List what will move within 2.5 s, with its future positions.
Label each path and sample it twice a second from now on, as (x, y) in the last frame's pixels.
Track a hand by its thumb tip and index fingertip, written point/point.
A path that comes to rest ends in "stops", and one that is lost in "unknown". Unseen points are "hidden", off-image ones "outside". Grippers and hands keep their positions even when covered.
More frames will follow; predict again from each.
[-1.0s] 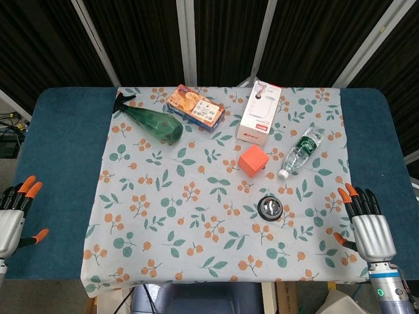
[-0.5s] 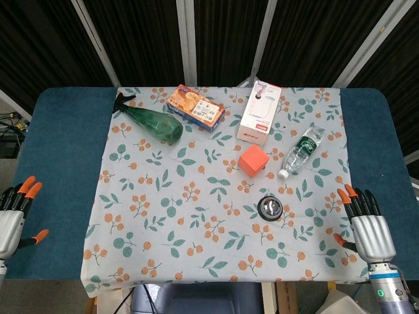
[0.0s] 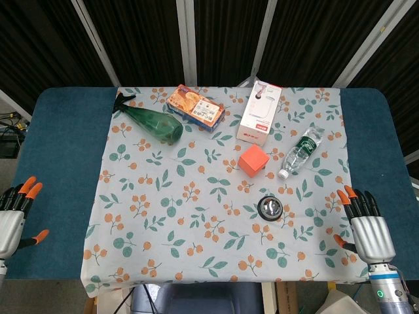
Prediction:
right robot hand: (335, 235)/(338, 191) (317, 236)/(316, 192) (297, 224)/(290, 193) (284, 221)/(274, 198) (281, 220)/(270, 194) (305, 220)/(297, 188)

